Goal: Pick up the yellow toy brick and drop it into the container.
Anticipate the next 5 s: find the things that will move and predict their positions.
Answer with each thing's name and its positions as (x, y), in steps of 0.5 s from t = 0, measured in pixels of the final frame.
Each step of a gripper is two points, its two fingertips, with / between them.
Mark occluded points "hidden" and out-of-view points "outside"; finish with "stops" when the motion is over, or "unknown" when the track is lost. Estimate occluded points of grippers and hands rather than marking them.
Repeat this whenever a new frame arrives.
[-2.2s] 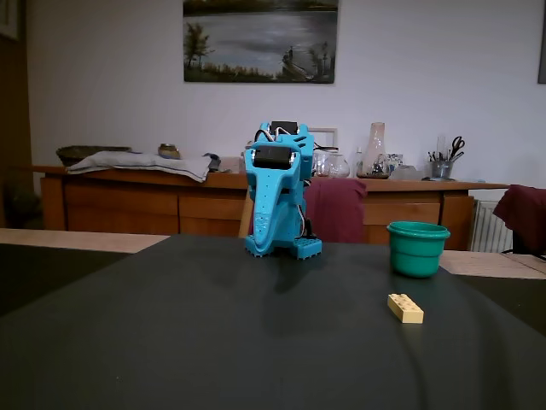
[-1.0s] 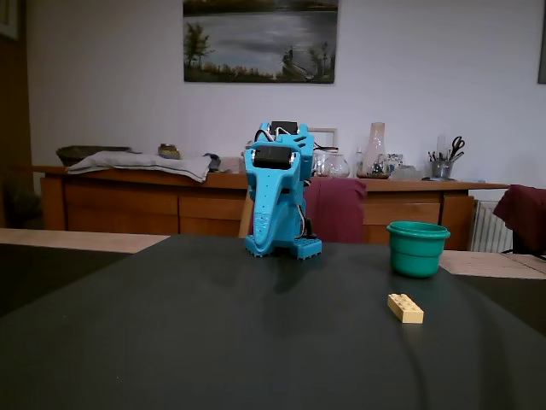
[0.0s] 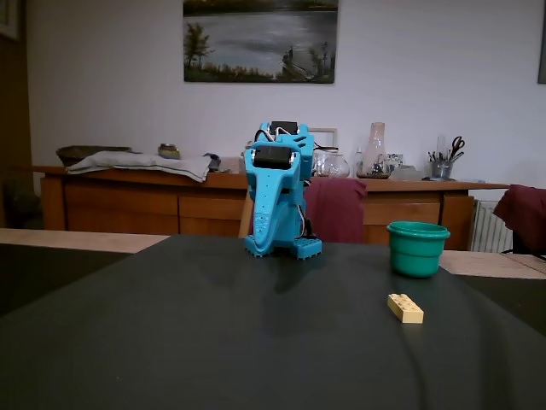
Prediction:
yellow toy brick: (405, 308) (405, 308) (405, 308) (405, 308) (405, 308) (405, 308) (405, 308) (405, 308) (388, 306) (401, 250) (420, 208)
gripper: (260, 246)/(260, 246) (321, 187)/(321, 187) (363, 220)/(363, 220) (377, 266)/(377, 266) (394, 272)/(428, 271) (392, 273)/(443, 271) (392, 287)/(443, 283) (372, 314)/(423, 314) (371, 313)/(381, 313) (381, 270)/(391, 271) (415, 207)/(422, 207)

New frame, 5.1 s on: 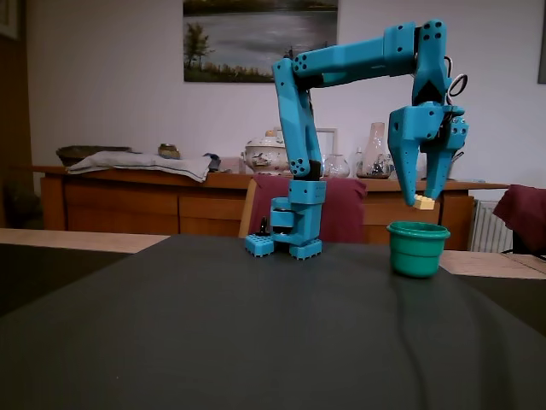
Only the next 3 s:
gripper: (415, 206)/(421, 206) (411, 205)/(417, 205) (414, 205)/(424, 205) (427, 125)/(427, 125) (274, 40)/(274, 40) (265, 145)/(265, 145) (257, 240)/(257, 240)

